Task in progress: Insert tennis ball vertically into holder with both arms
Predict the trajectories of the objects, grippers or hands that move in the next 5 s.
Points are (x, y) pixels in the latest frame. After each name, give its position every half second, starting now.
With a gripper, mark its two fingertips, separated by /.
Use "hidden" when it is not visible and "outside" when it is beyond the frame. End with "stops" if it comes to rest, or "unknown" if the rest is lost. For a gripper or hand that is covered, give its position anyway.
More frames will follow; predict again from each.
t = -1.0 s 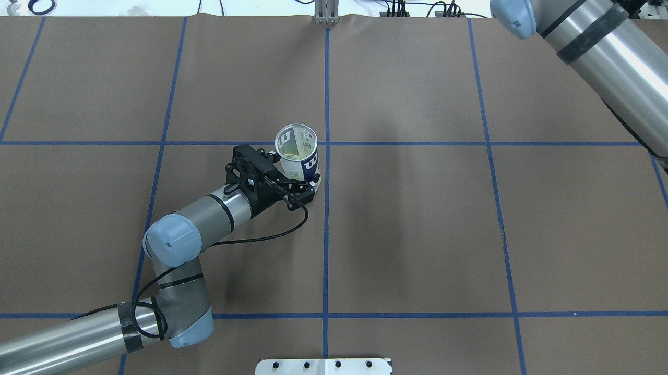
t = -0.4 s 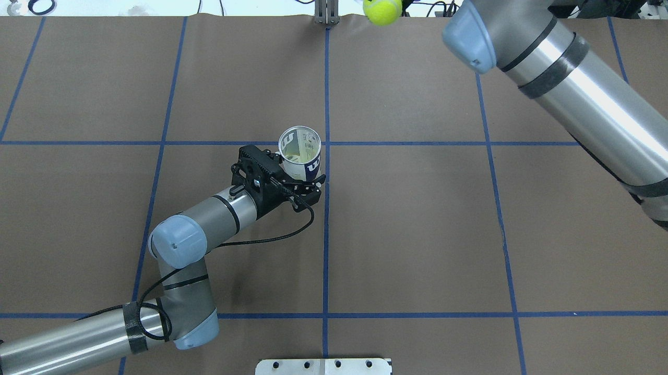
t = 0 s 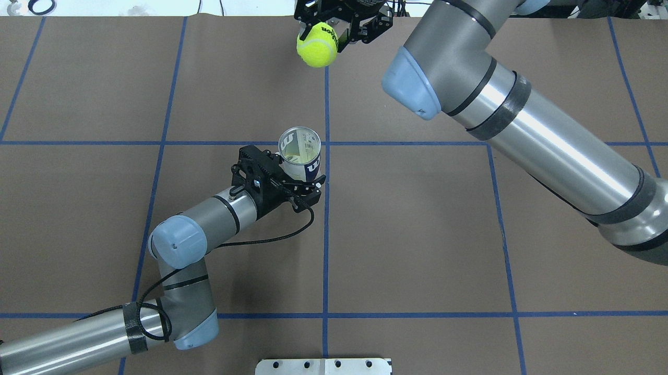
yellow tennis ball: (317, 45) (298, 86) (295, 109) (293, 129) (296, 148) (299, 162) stops
robot's left gripper: (294, 154)/(323, 177) (293, 155)/(322, 178) (292, 155)/(321, 178) (292, 155)/(321, 178) (291, 155)/(320, 179) (290, 155)/(319, 178) (287, 156)/(316, 179) (268, 163)/(297, 188) (262, 190)/(290, 216) (220, 200)/(248, 231) (145, 123)/(178, 146)
robot's right gripper: (305, 38)/(337, 48) (283, 81)/(316, 89) (281, 105)/(313, 112) (277, 124)/(309, 129) (273, 126)/(320, 133) (269, 125)/(319, 133) (272, 126)/(322, 133) (274, 126)/(323, 134) (281, 115)/(330, 124) (349, 78)/(395, 91) (458, 79)/(500, 85)

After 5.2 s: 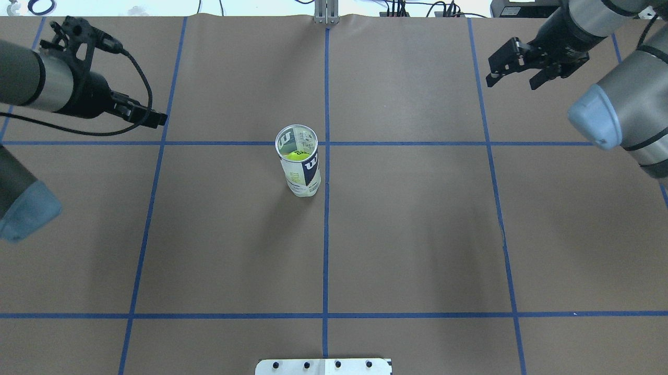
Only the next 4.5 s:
robot's left gripper: (130, 102)/(166, 120) (121, 76)/(154, 86) (40, 52)/(81, 67) outside outside outside outside outside outside outside
robot's right gripper: (492, 86)/(532, 88) (577, 108)/(614, 99) (623, 128)/(658, 118) (644, 133)/outside outside outside outside outside outside outside

